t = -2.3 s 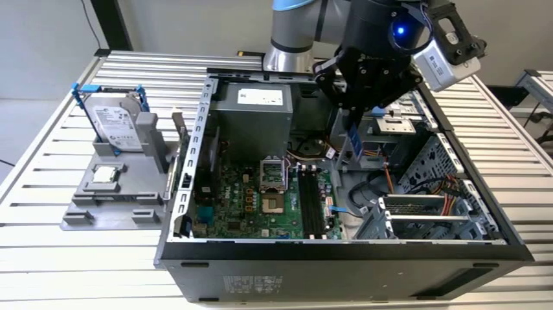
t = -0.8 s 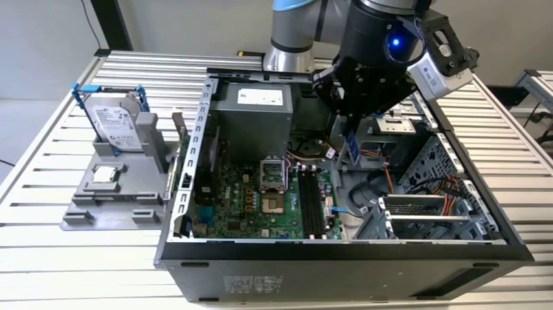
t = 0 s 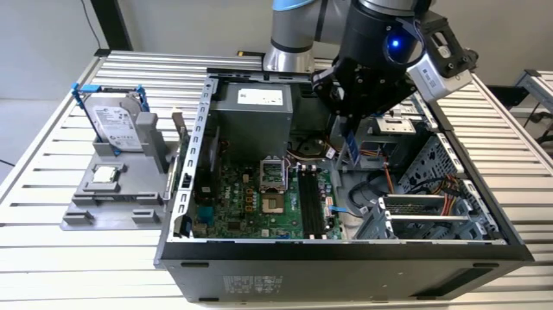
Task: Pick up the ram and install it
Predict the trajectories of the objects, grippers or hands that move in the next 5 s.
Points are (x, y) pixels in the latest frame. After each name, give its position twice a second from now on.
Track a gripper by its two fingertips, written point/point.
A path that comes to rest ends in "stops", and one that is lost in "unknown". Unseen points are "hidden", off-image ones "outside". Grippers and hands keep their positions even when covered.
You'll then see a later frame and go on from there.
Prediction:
blue RAM stick: (348, 135) (348, 136) (348, 137) (347, 140) (346, 142) (346, 146) (344, 151) (343, 155) (342, 159) (340, 163) (339, 167)
gripper: (347, 132)/(347, 132) (347, 133)/(347, 133) (347, 134)/(347, 134) (346, 135)/(346, 135) (345, 139)/(345, 139) (344, 143)/(344, 143) (343, 147)/(343, 147) (342, 151)/(342, 151) (341, 155)/(341, 155) (339, 158)/(339, 158) (338, 162)/(338, 162)

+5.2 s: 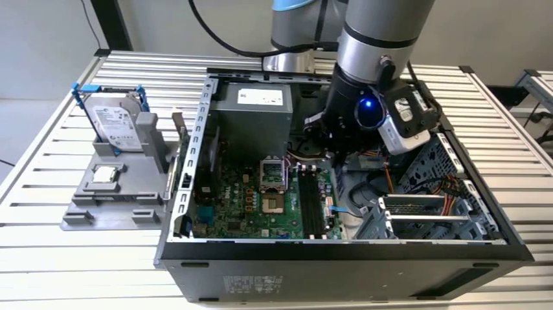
blue RAM stick: (338, 169) (337, 171) (336, 172) (336, 172) (333, 176) (331, 179) (329, 182) (328, 186) (328, 190) (327, 193) (327, 197)
gripper: (337, 163)/(337, 163) (336, 167)/(336, 167) (336, 167)/(336, 167) (335, 167)/(335, 167) (334, 170)/(334, 170) (331, 173)/(331, 173) (328, 176)/(328, 176) (327, 180)/(327, 180) (327, 184)/(327, 184) (326, 189)/(326, 189) (326, 192)/(326, 192)

